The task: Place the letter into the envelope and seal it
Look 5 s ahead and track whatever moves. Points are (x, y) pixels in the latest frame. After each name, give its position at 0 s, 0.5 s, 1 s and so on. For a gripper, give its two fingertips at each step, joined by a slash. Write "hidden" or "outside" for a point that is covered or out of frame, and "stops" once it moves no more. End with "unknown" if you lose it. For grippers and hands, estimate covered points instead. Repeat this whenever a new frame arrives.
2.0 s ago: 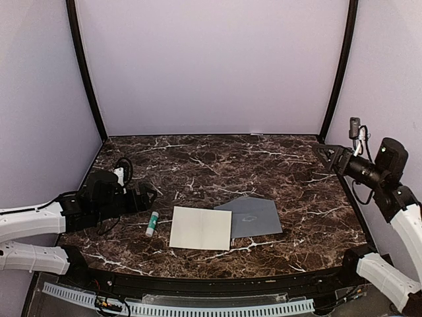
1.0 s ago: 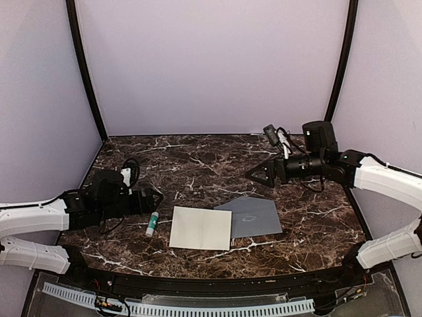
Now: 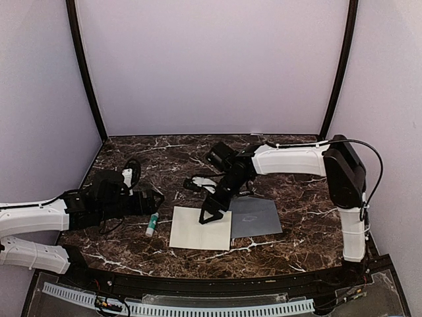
cream paper letter: (201, 228) (200, 232) (200, 235) (201, 210) (202, 185) (202, 162) (208, 150) (223, 151) (229, 161) (239, 169) (234, 167)
robot's left gripper: (143, 199)/(163, 198) (143, 199)/(163, 198) (142, 196)/(162, 195) (138, 185)/(153, 185) (152, 190)/(156, 195) (160, 185)/(159, 190) (189, 176)/(188, 183) (201, 174)/(202, 178) (215, 169)/(216, 171) (219, 173)/(220, 174) (219, 169)/(219, 170)
robot's right gripper: (201, 222)/(206, 210) (204, 224)/(205, 221) (205, 225)/(205, 225) (205, 152)/(205, 152) (212, 150)/(212, 150) (213, 159)/(213, 159) (221, 149)/(221, 149) (239, 151)/(239, 151) (246, 159)/(246, 159) (257, 157)/(257, 157) (258, 169)/(269, 160)

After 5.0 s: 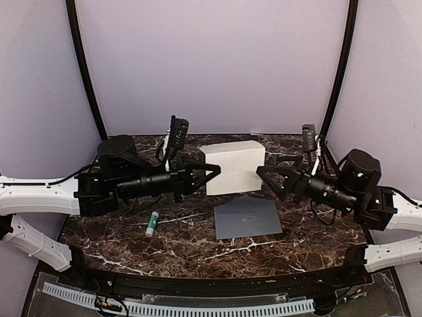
cream paper letter: (234, 166) (224, 176) (223, 194) (223, 207) (224, 217) (225, 217) (242, 190) (240, 167) (239, 167) (220, 179) (206, 203)
robot's left gripper: (219, 169)/(219, 170) (209, 181)/(209, 181) (213, 197)/(213, 198) (214, 206)/(214, 207) (216, 212)/(216, 212) (215, 210)/(215, 211) (198, 180)/(208, 204) (220, 175)/(225, 192) (232, 169)/(233, 171) (212, 177)/(212, 177) (199, 209)/(199, 209)
robot's right gripper: (258, 169)/(269, 160) (256, 182)/(266, 159) (235, 208)/(242, 181) (229, 213)/(235, 183) (223, 221)/(224, 203) (223, 214)/(223, 214) (243, 185)/(243, 185) (246, 159)/(246, 159) (247, 158)/(247, 158) (255, 162)/(271, 155) (240, 190)/(255, 173)

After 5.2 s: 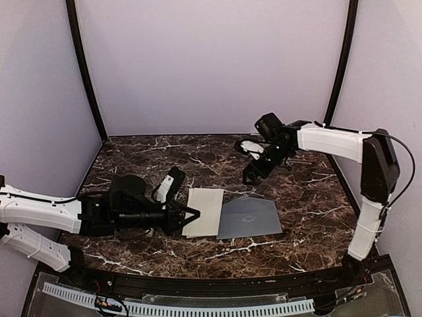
cream paper letter: (203, 213) (201, 215) (200, 216) (199, 215) (197, 214) (196, 215) (196, 215) (197, 215) (200, 213) (208, 202) (206, 207)
grey envelope: (248, 218) (248, 218) (248, 218) (248, 218) (246, 224) (241, 231) (236, 235) (233, 233) (230, 225) (224, 234) (224, 234)
robot's left gripper: (199, 214)/(199, 214) (197, 217)/(197, 217) (197, 218)/(197, 218) (195, 217)/(195, 217) (193, 216)/(193, 216) (192, 216)/(192, 216) (192, 216)/(192, 217) (192, 217)/(193, 217) (195, 217)/(195, 217) (204, 203)/(204, 204) (196, 217)/(196, 218)
robot's right gripper: (244, 183)/(257, 169) (249, 194)/(257, 183) (248, 201)/(255, 192) (248, 206)/(255, 198) (252, 211)/(257, 205) (254, 219)/(257, 217) (248, 220)/(249, 219) (247, 211)/(247, 211) (243, 202)/(243, 202) (240, 195)/(240, 195) (244, 217)/(256, 210)

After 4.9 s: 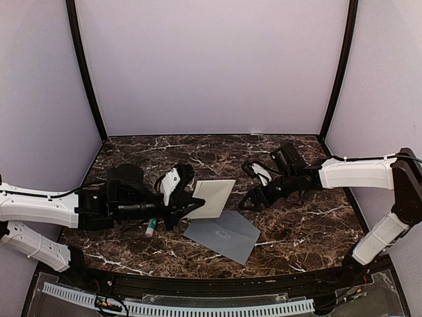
cream paper letter: (210, 199) (194, 229) (195, 242) (199, 243) (202, 242) (209, 212) (222, 199) (234, 196) (228, 203) (222, 210) (220, 211)
grey envelope: (224, 234) (224, 234) (224, 234) (224, 234) (223, 232) (221, 213) stops
robot's left gripper: (204, 203)/(204, 203) (186, 234)/(186, 234) (191, 242)/(191, 242) (194, 244)/(195, 244) (197, 243)/(198, 243) (200, 201)/(200, 201) (200, 192)/(200, 193) (222, 198)/(221, 199) (217, 206)/(217, 206) (213, 206)/(213, 206) (218, 208)/(217, 208)
robot's right gripper: (240, 207)/(251, 199) (246, 226)/(259, 222) (247, 225)/(255, 226) (245, 227)/(249, 229) (243, 228)/(243, 228) (241, 198)/(241, 198) (245, 200)/(245, 200) (242, 207)/(242, 207) (240, 210)/(240, 210) stops

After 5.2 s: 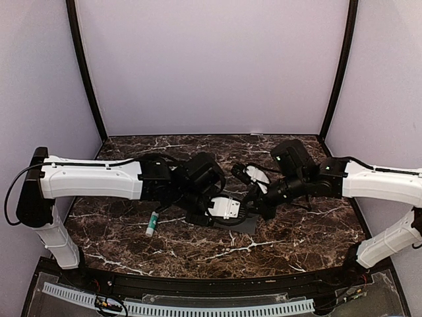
cream paper letter: (220, 211) (220, 213) (218, 213) (216, 214) (219, 206) (221, 188) (221, 169) (225, 163) (229, 165) (233, 164) (237, 164)
grey envelope: (220, 209) (220, 211) (219, 212) (219, 213) (223, 207) (225, 192) (224, 175) (227, 168) (231, 169) (234, 168) (239, 168)
robot's left gripper: (218, 213)/(218, 213) (218, 213)/(218, 213) (215, 208)/(213, 217) (218, 182)/(217, 206) (194, 164)/(204, 176) (165, 175)/(183, 181) (169, 180)/(183, 183) (186, 170)/(194, 173) (227, 155)/(236, 152) (238, 152)/(249, 147) (233, 158)/(246, 153)
robot's right gripper: (238, 209)/(238, 209) (237, 211)/(237, 211) (237, 210)/(237, 210) (236, 208)/(236, 208) (238, 206)/(238, 206) (240, 196)/(240, 196) (248, 178)/(248, 178) (249, 172)/(249, 172) (248, 174)/(248, 174) (250, 174)/(250, 174) (252, 176)/(252, 176)

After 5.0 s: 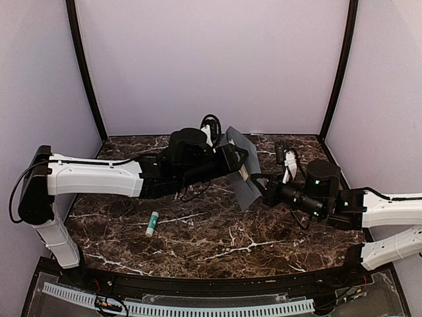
cream paper letter: (237, 164) (232, 171) (211, 201) (214, 215) (218, 221) (218, 221) (218, 221) (218, 221) (218, 221) (218, 221) hidden
grey envelope: (239, 168) (233, 175) (215, 205) (216, 219) (219, 225) stops
green and white glue stick: (152, 224) (152, 224) (152, 224) (152, 224) (152, 224) hidden hidden (154, 224) (174, 220) (216, 216) (238, 221)
robot's left gripper: (233, 158)/(246, 153) (204, 154)/(218, 152) (158, 184)/(176, 184) (141, 206)/(161, 207) (139, 224)/(158, 227) (139, 233)/(156, 236) (141, 228)/(155, 232) (148, 231)/(154, 232) (167, 230)/(172, 233) (208, 218)/(212, 225) (228, 225)/(231, 233)
robot's right gripper: (252, 176)/(252, 176) (257, 174)/(257, 174) (229, 210)/(229, 210) (238, 215)/(238, 215) (242, 214)/(254, 213) (250, 203)/(265, 202) (253, 201)/(269, 200) (256, 200)/(271, 198) (252, 202)/(264, 200) (246, 221)/(251, 219) (243, 227)/(248, 226)

